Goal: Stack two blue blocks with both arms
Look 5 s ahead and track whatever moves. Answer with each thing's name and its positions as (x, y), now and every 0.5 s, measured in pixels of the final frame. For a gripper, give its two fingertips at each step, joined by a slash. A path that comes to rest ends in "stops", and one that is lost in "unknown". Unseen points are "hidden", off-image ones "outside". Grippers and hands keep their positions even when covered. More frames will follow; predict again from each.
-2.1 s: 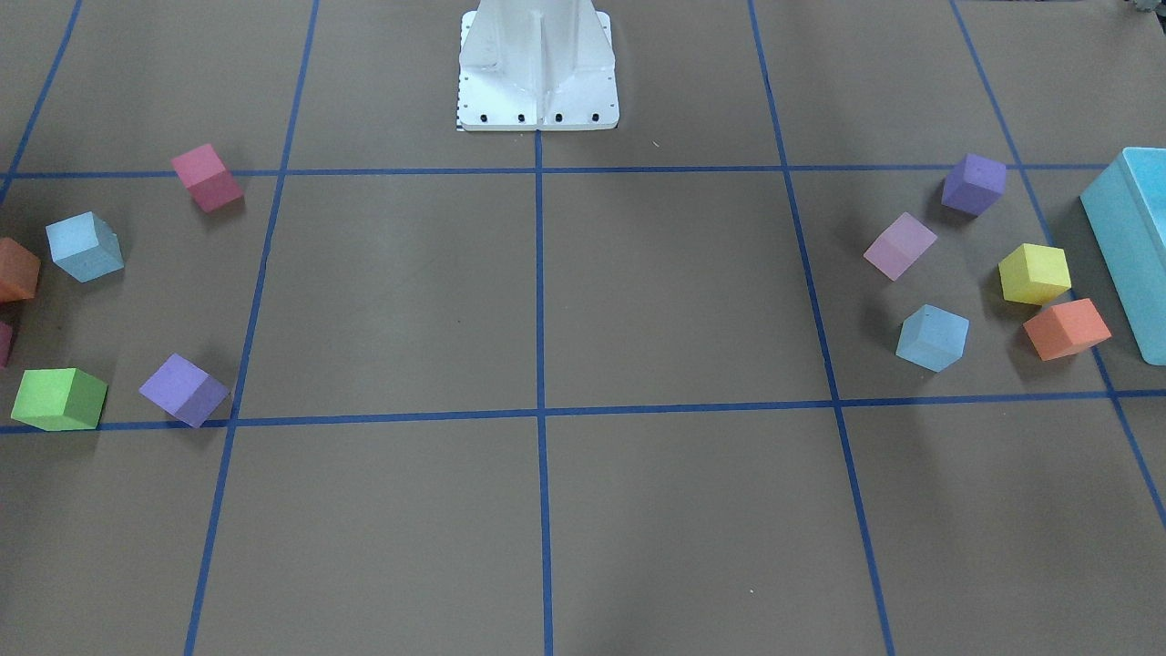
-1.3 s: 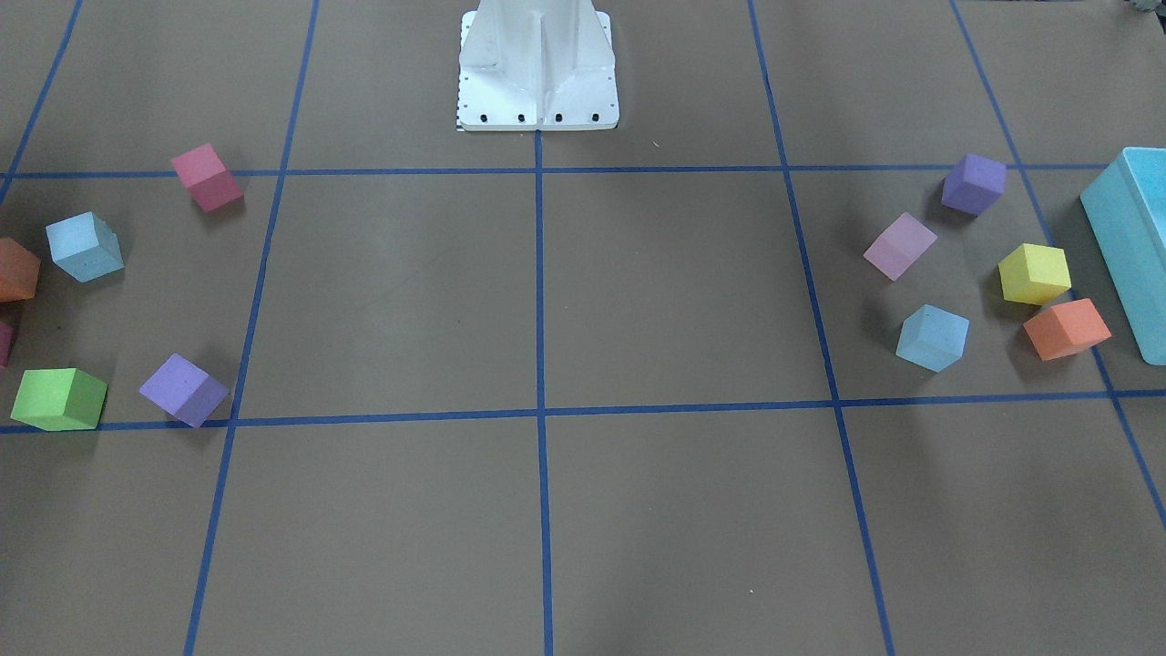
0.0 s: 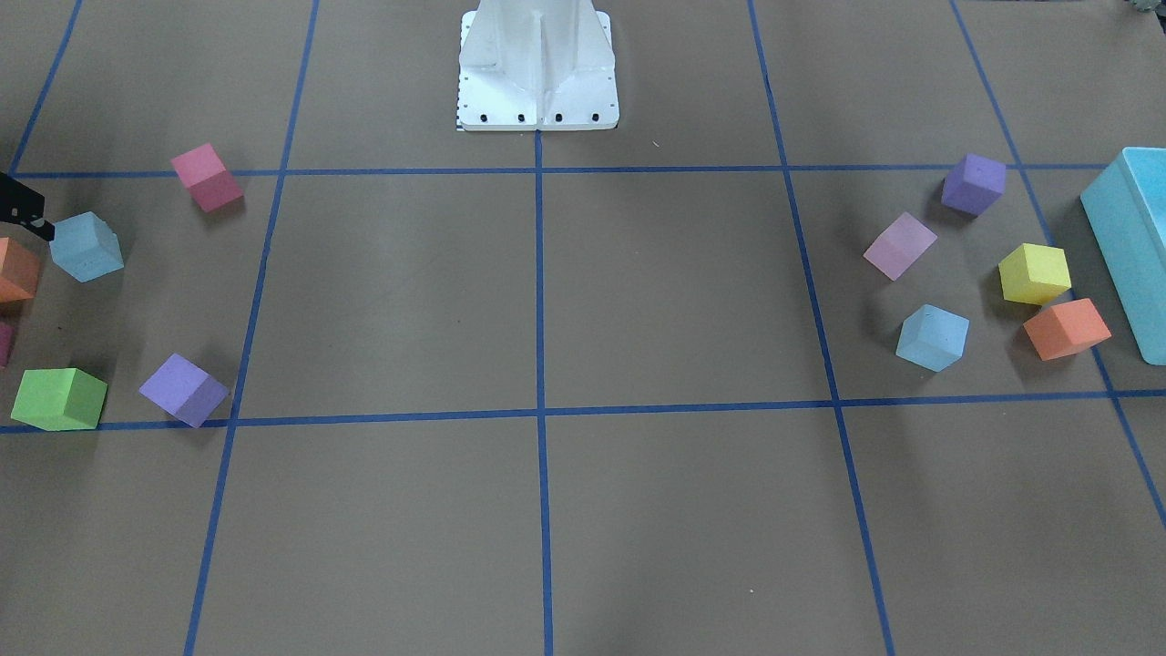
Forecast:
light blue block: (86, 246) (86, 246) (86, 246) (86, 246) (86, 246) (86, 246) (88, 246) (92, 248) (104, 256) (117, 265) (234, 279)
robot's right gripper: (52, 238)/outside (109, 230)/(42, 246) (114, 226)/(47, 244) (111, 222)/(44, 244) (117, 227)/(50, 249) (119, 233)/(53, 256) (117, 239)/(59, 260) (116, 242)/(67, 259) (116, 244)/(77, 258) (138, 256)/(101, 271) (227, 301)/(182, 314)

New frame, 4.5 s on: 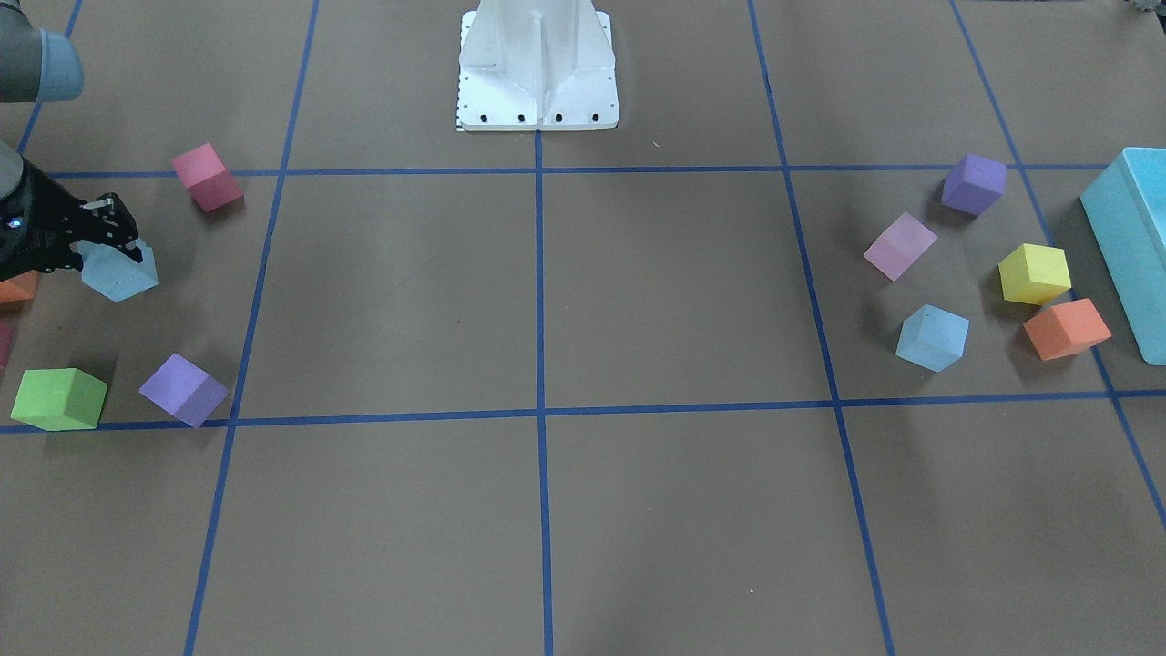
light blue block: (118, 266) (246, 280) (373, 294) (500, 308) (534, 307) stops
robot's left gripper: outside outside outside outside outside outside outside outside outside outside outside/(1140, 317)
robot's right gripper: (141, 261)/(103, 275) (244, 302)/(199, 314) (434, 289)/(392, 296) (530, 306)/(491, 311) (553, 312)/(516, 315) (559, 307)/(522, 309) (561, 306)/(520, 308) (572, 303)/(509, 307) (460, 346)/(386, 353) (136, 388)/(44, 405) outside

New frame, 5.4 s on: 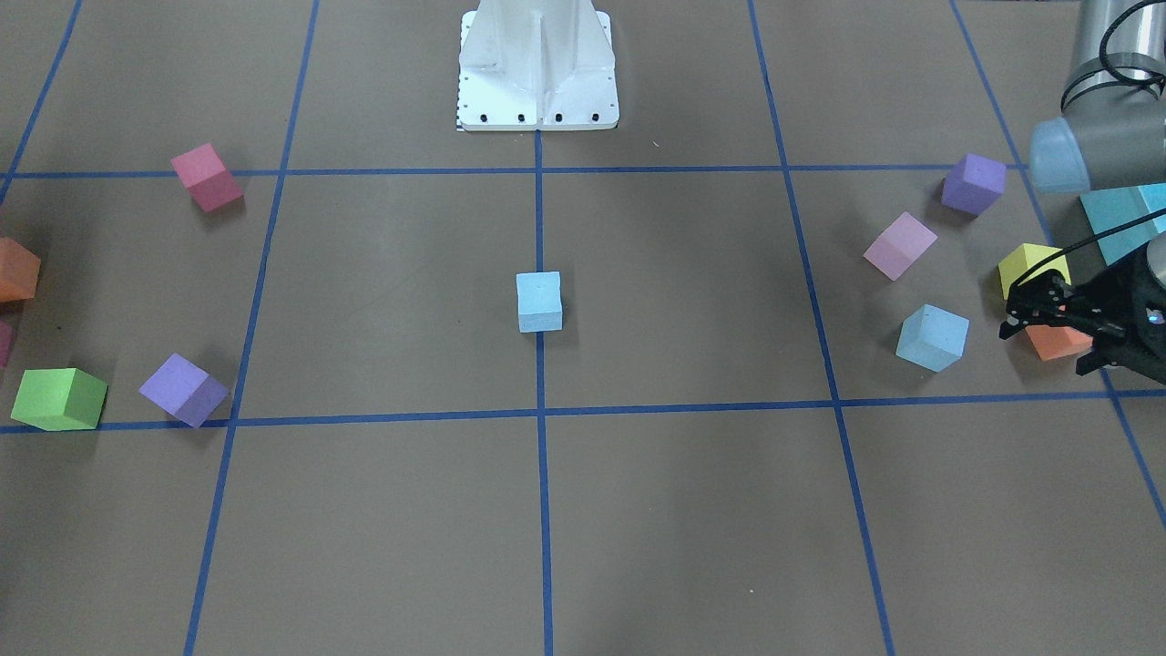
light blue block: (933, 337) (933, 337) (933, 337) (933, 337) (933, 337) (933, 337) (933, 337) (932, 338) (931, 339) (930, 340) (887, 327)
robot's left gripper: (1081, 368)/(1008, 334) (1024, 380)/(957, 346) (1001, 380)/(937, 349) (999, 374)/(934, 348) (988, 367)/(925, 342) (963, 361)/(905, 332) (969, 362)/(910, 333) (972, 363)/(914, 335) (967, 362)/(916, 338) (960, 360)/(918, 341) (935, 365)/(892, 347)

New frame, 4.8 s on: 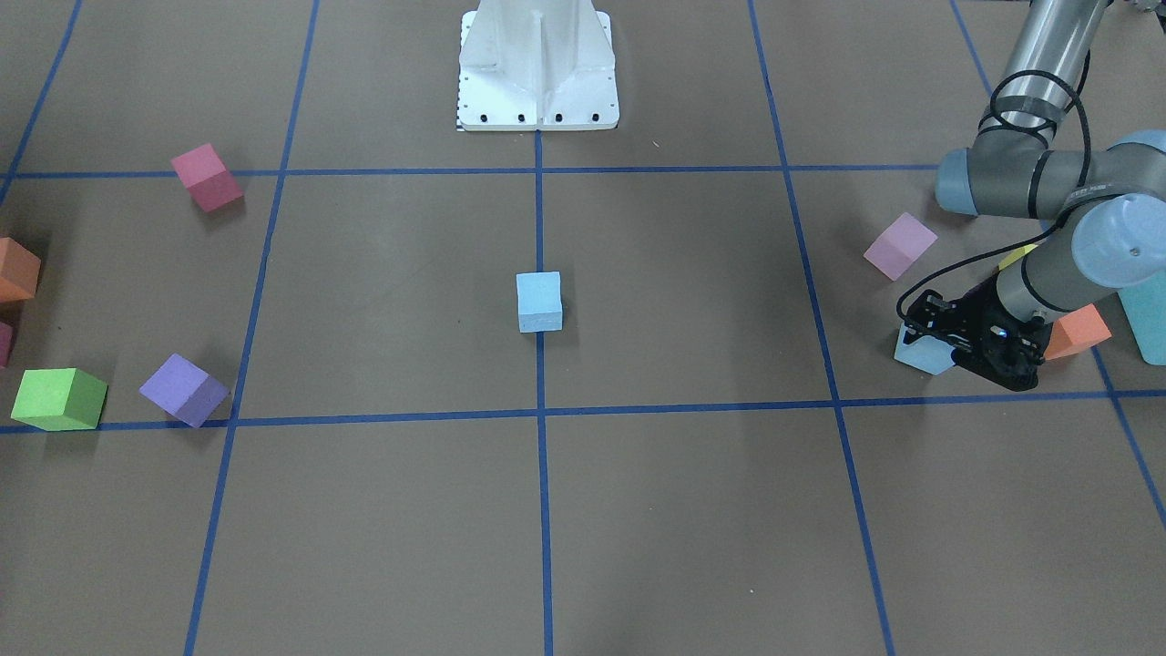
light blue block: (929, 341) (805, 301) (681, 262) (597, 254) (530, 257) (542, 274) stops
robot's left gripper: (952, 361)/(910, 342) (876, 361)/(830, 349) (719, 278)/(673, 272) (605, 239)/(557, 235) (557, 261)/(510, 257) (571, 281)/(524, 275) (574, 287)/(528, 283) (572, 288)/(526, 286) stops

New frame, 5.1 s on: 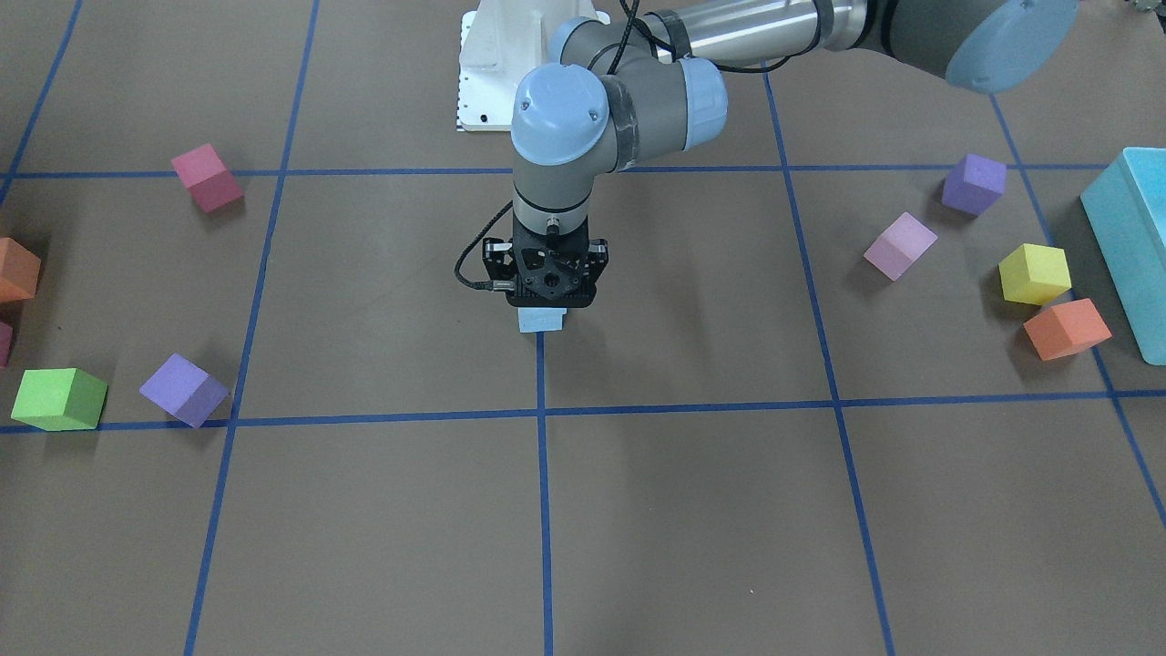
robot's left gripper: (567, 292)/(521, 291) (569, 292)/(523, 290) (567, 289)/(521, 287) (566, 285)/(519, 284) (572, 282)/(510, 279) (613, 288)/(543, 278) (880, 297)/(803, 276) outside/(1117, 250) outside outside outside

